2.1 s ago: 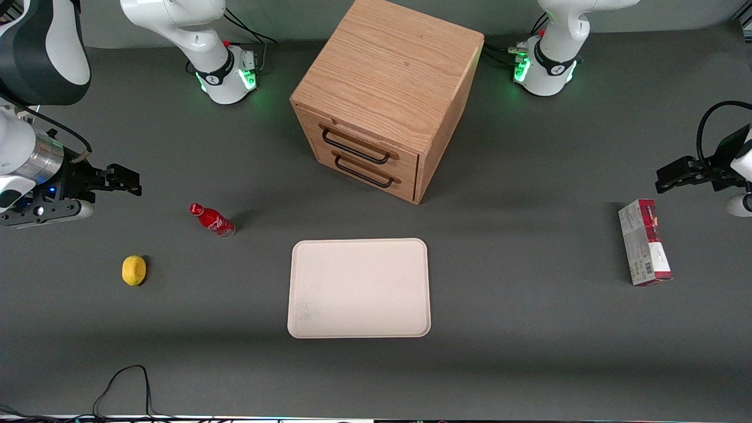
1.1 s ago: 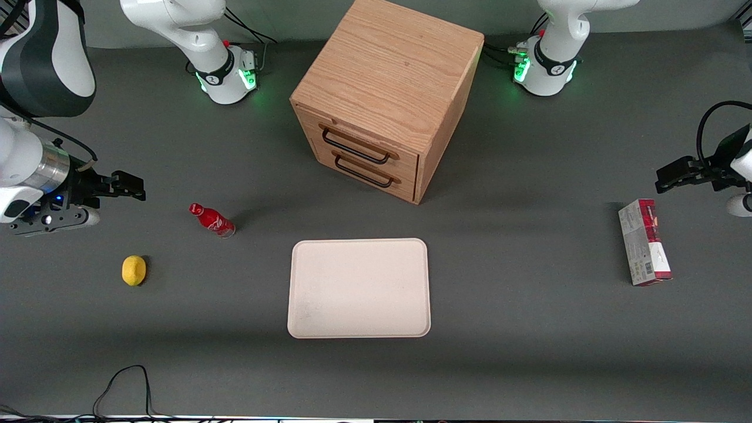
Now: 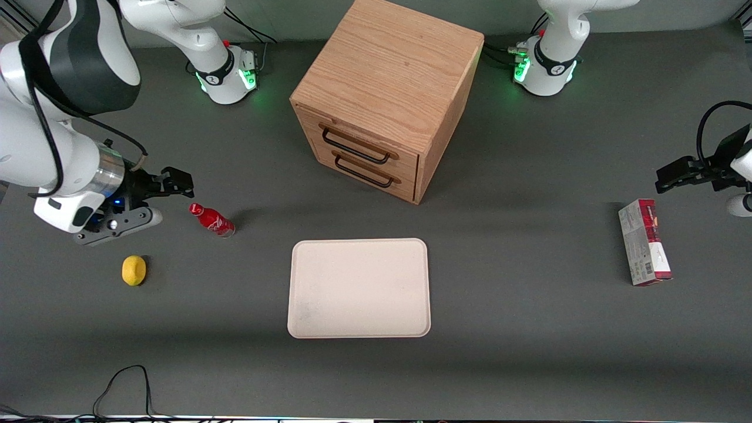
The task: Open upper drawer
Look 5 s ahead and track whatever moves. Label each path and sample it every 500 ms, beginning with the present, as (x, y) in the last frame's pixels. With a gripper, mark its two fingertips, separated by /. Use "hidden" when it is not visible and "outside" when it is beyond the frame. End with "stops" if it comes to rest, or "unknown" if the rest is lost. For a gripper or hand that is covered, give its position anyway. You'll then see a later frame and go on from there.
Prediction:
gripper: (149, 208)/(190, 194) (198, 218)/(234, 194) (266, 215)/(298, 187) (311, 197)/(338, 168) (327, 191)/(352, 161) (335, 187)/(359, 157) (337, 186)/(358, 155) (336, 185)/(356, 154) (338, 187)/(357, 156) stops

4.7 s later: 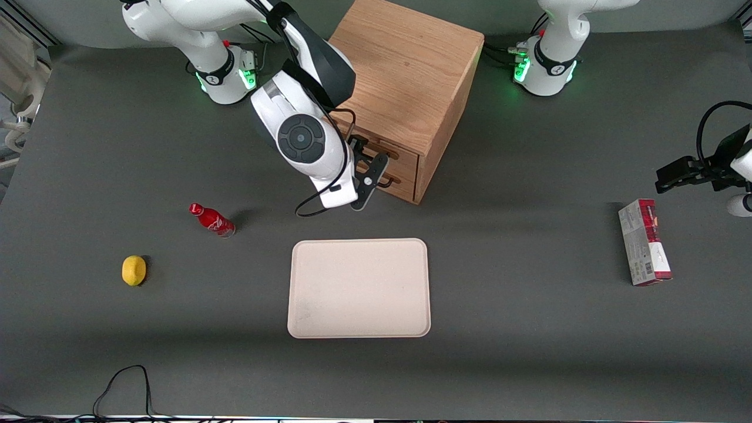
gripper: (341, 189)/(359, 157) (343, 190)/(358, 157) (342, 194)/(358, 162) (342, 204)/(358, 172) (331, 216)/(349, 183) (308, 189)/(327, 154) (311, 176)/(329, 140) (319, 176)/(338, 143) (327, 175)/(347, 143) (333, 179)/(352, 148) (337, 181)/(356, 151)

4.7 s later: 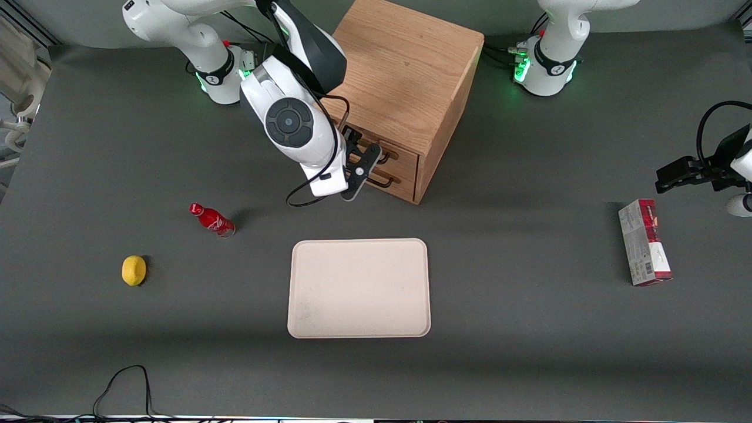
wooden upper drawer with black handle: (380, 100) (380, 100) (377, 104) (373, 112) (368, 121) (364, 129) (359, 138) (354, 147) (349, 156) (345, 164) (341, 172)
gripper: (335, 180)/(354, 149) (337, 182)/(356, 151) (335, 190)/(355, 160) (328, 197)/(349, 168) (322, 206)/(344, 176) (320, 214)/(343, 185) (313, 225)/(337, 197) (308, 234)/(332, 205) (299, 246)/(324, 218) (295, 253)/(320, 225) (288, 260)/(314, 233)

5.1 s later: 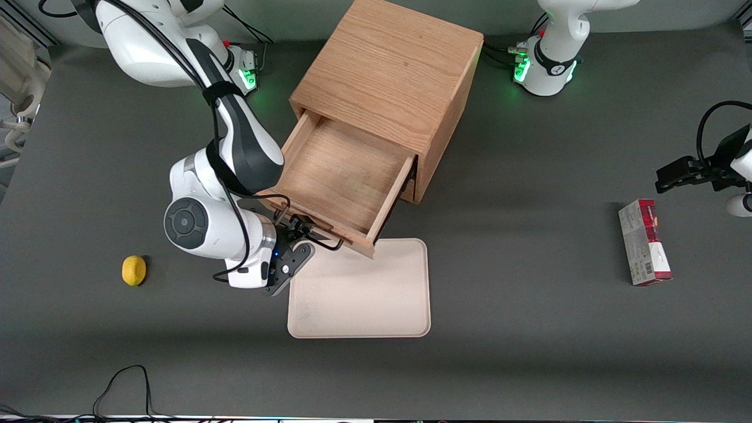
wooden upper drawer with black handle: (340, 174) (337, 179) (335, 183) (333, 187) stops
gripper: (286, 262)/(311, 235) (282, 266)/(308, 239) (278, 271)/(304, 244) (273, 276)/(300, 249) (271, 278)/(297, 252) (271, 277)/(297, 250) (269, 278)/(296, 251) (267, 279)/(294, 253) (267, 279)/(293, 253) (251, 279)/(279, 251) (224, 259)/(253, 229)

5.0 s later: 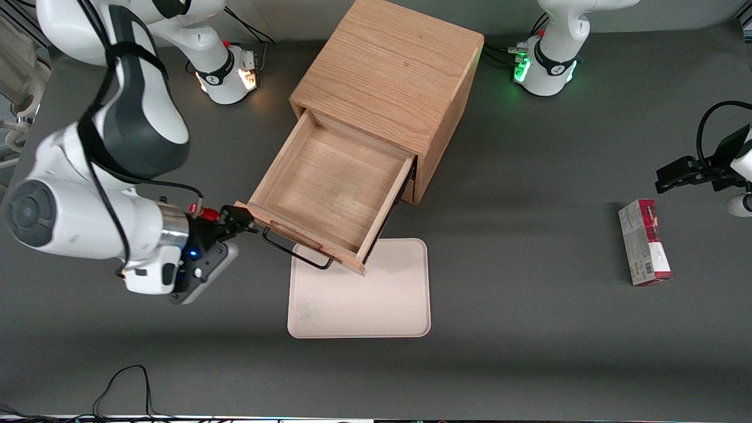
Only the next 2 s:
gripper: (224, 260)/(254, 229) (159, 221)/(195, 195) (121, 180)/(157, 168) (94, 175)/(133, 163) (83, 176)/(124, 165)

